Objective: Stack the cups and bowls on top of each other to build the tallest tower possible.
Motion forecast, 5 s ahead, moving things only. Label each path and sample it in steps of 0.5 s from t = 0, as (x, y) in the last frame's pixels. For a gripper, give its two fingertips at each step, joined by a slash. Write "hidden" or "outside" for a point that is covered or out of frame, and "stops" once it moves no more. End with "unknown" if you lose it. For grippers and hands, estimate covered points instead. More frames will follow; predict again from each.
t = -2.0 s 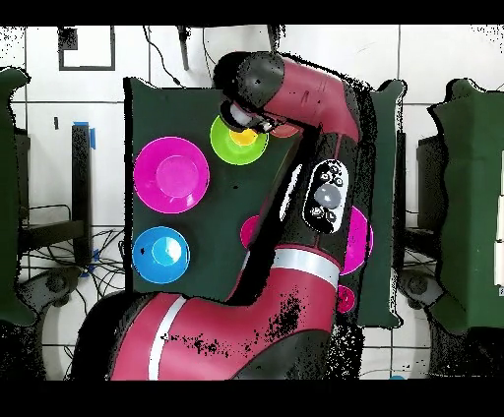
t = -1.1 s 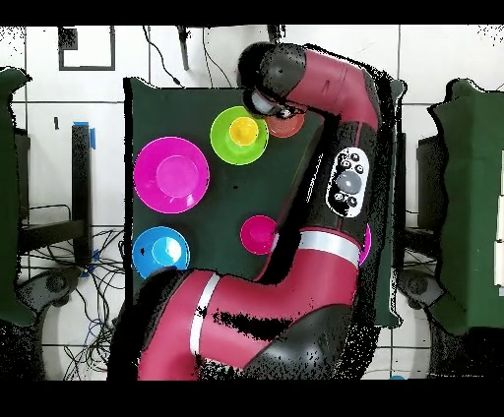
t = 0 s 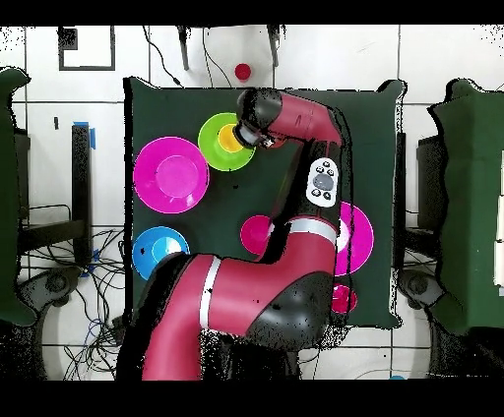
green bowl: (227, 142) (219, 143) (218, 143) (217, 144) (214, 143) (212, 141) (212, 141) (211, 140) (214, 138) stops
yellow cup: (232, 138) (224, 139) (223, 140) (221, 141) (215, 140) (212, 138) (211, 138) (210, 136) (217, 133) stops
large magenta bowl: (172, 175) (165, 179) (164, 179) stops
small orange bowl: (272, 130) (267, 136) (272, 131) (288, 116) (293, 111) stops
gripper: (259, 139)/(260, 140) (251, 141)/(261, 151) (252, 144)/(262, 153) (252, 146)/(262, 155) (247, 143)/(257, 153) (243, 137)/(254, 147) (243, 134)/(254, 144) (241, 131)/(253, 141) (239, 127)/(251, 137) (235, 117)/(247, 128) (232, 116)/(244, 126)

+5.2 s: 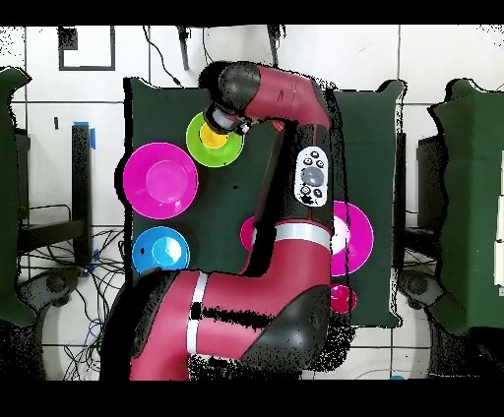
yellow cup: (213, 135) (213, 135) (213, 135) (214, 145) stops
gripper: (229, 118)/(241, 128) (227, 122)/(239, 131) (228, 122)/(240, 132) (225, 133)/(236, 142) (225, 134)/(236, 142) (225, 134)/(236, 142) (227, 130)/(239, 139) (237, 113)/(250, 122) (249, 105)/(262, 115) (241, 113)/(254, 121) (221, 126)/(235, 132)

